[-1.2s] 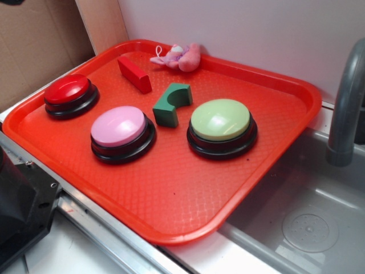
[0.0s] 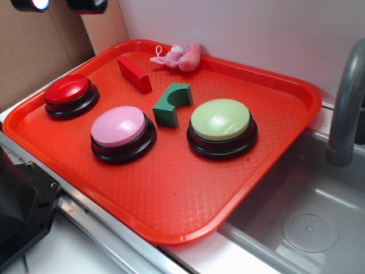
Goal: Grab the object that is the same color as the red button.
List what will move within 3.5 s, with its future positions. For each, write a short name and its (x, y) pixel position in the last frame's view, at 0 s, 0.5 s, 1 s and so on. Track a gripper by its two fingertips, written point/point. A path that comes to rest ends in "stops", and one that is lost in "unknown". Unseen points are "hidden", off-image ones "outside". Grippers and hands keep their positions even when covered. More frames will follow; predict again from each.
red rectangular block: (135, 75) (135, 75) (135, 75) (135, 75) (135, 75) (135, 76) (126, 54) (118, 25)
robot's right gripper: (45, 15)/(91, 15) (80, 45)/(126, 37) (101, 74)/(141, 59) (120, 85)/(157, 70) (127, 91)/(161, 77) (131, 91)/(150, 83) (123, 76)/(143, 70) (123, 37)/(144, 35)

